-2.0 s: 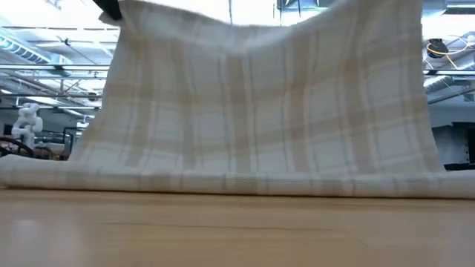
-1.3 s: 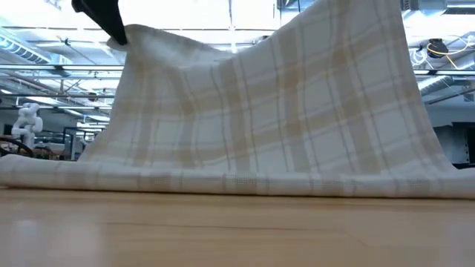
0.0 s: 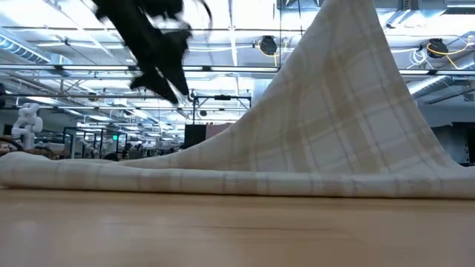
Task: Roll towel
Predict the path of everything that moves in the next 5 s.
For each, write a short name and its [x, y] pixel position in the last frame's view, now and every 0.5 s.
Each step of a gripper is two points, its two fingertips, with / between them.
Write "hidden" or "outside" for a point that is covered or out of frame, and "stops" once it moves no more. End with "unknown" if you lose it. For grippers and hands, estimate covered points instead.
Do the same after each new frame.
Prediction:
beige plaid towel: [301, 138] [301, 138] [301, 138] [301, 138] [301, 138] [301, 138] [297, 138] [282, 136] [266, 134] [266, 134] [283, 134]
robot's left gripper: [179, 109]/[188, 100] [200, 151]/[211, 142] [198, 168]/[210, 160] [200, 172]/[207, 169] [196, 170]/[208, 166] [193, 173]/[203, 170] [199, 171]/[199, 171] [179, 116]/[180, 116] [155, 37]/[156, 37] [136, 80]/[136, 80] [126, 128]/[126, 128]

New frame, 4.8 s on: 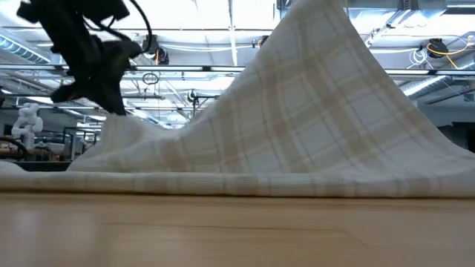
beige plaid towel: [282, 135] [285, 132] [287, 129] [289, 126] [278, 124] [277, 119] [274, 112] [253, 102] [254, 91] [270, 93] [284, 110]
robot's left gripper: [124, 119]/[124, 118] [130, 137]/[130, 137] [138, 146]/[138, 146] [135, 158]/[135, 158] [152, 114]/[152, 114] [151, 71]/[151, 71] [157, 80]/[157, 80] outside outside outside [135, 59]/[135, 59]

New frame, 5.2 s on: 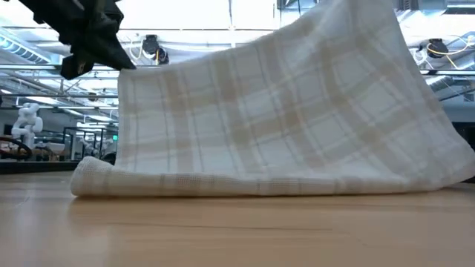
beige plaid towel: [286, 117] [289, 122] [287, 127] [286, 132] [287, 134] [288, 136] [288, 138] stops
robot's left gripper: [135, 73]/[136, 73] [136, 112]/[136, 112] [135, 122]/[136, 122] [128, 135]/[128, 135] [126, 138]/[137, 135] [200, 48]/[208, 36] [230, 45]/[236, 34] [258, 28]/[260, 1] [278, 28]/[281, 3] [285, 27]/[287, 15] [291, 24]/[291, 22]
robot's right gripper: outside outside outside outside outside [299, 2]/[299, 2] [294, 9]/[294, 9] stops

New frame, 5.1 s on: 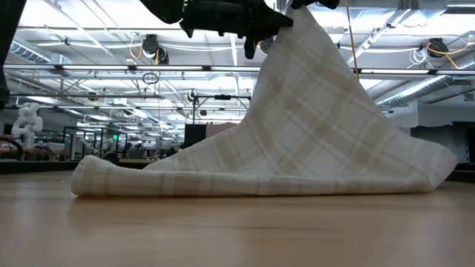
beige plaid towel: [288, 141] [289, 140] [288, 139] [282, 136] [282, 136] [277, 134] [276, 133] stops
robot's left gripper: [291, 26]/[291, 22] [291, 21]/[291, 21] [291, 2]/[291, 2] [291, 4]/[291, 3] [290, 7]/[290, 6] [290, 7]/[290, 6] [290, 7]/[290, 6] [290, 7]/[290, 6] [290, 7]/[290, 6] [291, 6]/[291, 5] [290, 3]/[290, 2]
robot's right gripper: [294, 9]/[294, 9] [301, 4]/[302, 7] [338, 47]/[347, 52] [335, 136]/[347, 144] [348, 160]/[362, 167] [316, 153]/[327, 163] [315, 152]/[326, 161] [320, 163]/[331, 172] [306, 154]/[310, 158] [298, 138]/[298, 138] [310, 140]/[310, 140]

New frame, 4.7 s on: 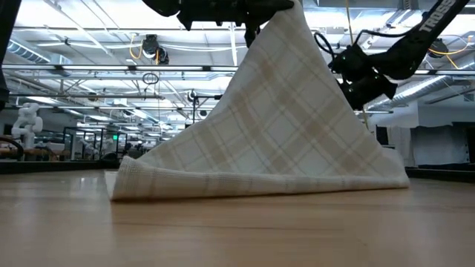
beige plaid towel: [273, 131] [275, 131] [278, 132] [287, 137] [287, 138] [287, 143] [286, 146] [285, 149] [284, 152] stops
robot's left gripper: [291, 5]/[291, 4] [290, 2]/[290, 1] [290, 2]/[290, 1] [290, 5]/[290, 4] [291, 4]/[291, 3] [288, 33]/[289, 33] [288, 40]/[289, 40] [288, 40]/[289, 40] [289, 39]/[289, 39] [287, 42]/[287, 41] [201, 120]/[206, 114]
robot's right gripper: [299, 128]/[299, 128] [310, 141]/[310, 142] [314, 145]/[314, 146] [332, 156]/[339, 160] [322, 135]/[333, 146] [307, 89]/[309, 100] [314, 23]/[307, 40] [302, 21]/[297, 38] [295, 30]/[291, 40] [293, 36]/[293, 36] [295, 44]/[295, 44]

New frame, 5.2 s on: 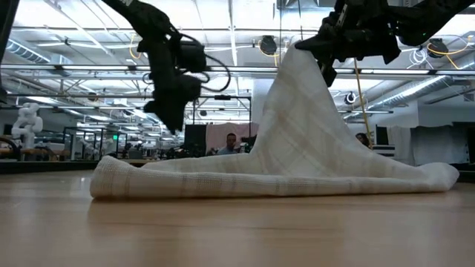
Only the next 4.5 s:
beige plaid towel: [285, 156] [285, 156] [285, 156] [285, 156] [285, 156] [283, 156] [277, 150] [261, 124] [244, 98] [256, 87]
robot's left gripper: [172, 134]/[179, 130] [156, 150]/[172, 144] [161, 164]/[176, 157] [164, 168]/[173, 163] [157, 167]/[168, 163] [160, 173]/[163, 171] [161, 139]/[161, 139] [154, 49]/[154, 49] outside outside
robot's right gripper: [295, 46]/[295, 46] [295, 47]/[295, 47] [295, 47]/[295, 47] [294, 49]/[294, 49] [294, 49]/[294, 49] [294, 51]/[294, 51] [295, 53]/[295, 53] [309, 39]/[309, 39] outside outside

